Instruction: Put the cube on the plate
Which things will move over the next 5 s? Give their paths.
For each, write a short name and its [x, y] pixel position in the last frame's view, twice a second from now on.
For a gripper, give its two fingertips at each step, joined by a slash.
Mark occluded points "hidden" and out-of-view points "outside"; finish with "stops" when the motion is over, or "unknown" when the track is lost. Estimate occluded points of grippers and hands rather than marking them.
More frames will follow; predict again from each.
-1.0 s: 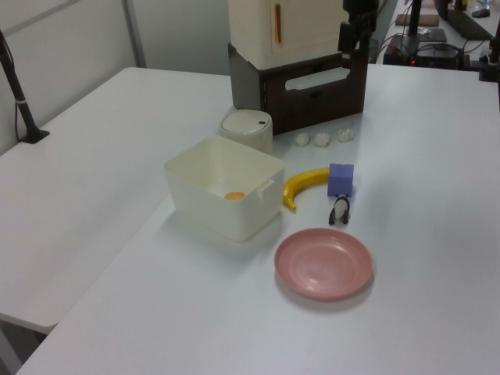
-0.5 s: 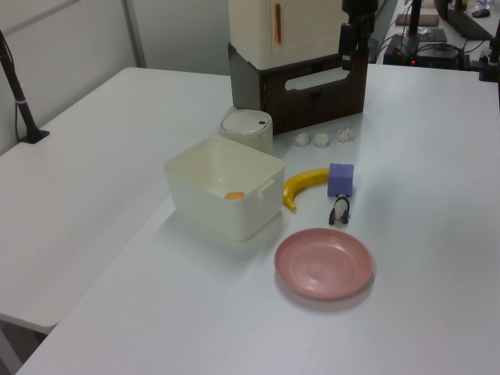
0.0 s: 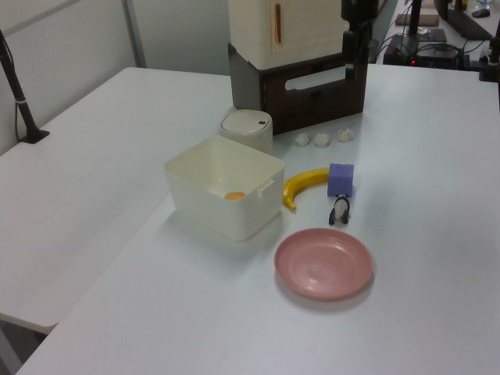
purple cube: [341, 180] [341, 180] [341, 180] [341, 180] [336, 174] [328, 169] [334, 223] [341, 253] stops
gripper: [362, 64]/[351, 78] [356, 121]/[349, 139] [354, 165]/[349, 184] [350, 164]/[345, 182] [338, 174]/[335, 186] [328, 166]/[326, 178] [335, 219]/[332, 236] [334, 223]/[326, 253] [342, 138]/[331, 160] [357, 92]/[342, 109] unknown

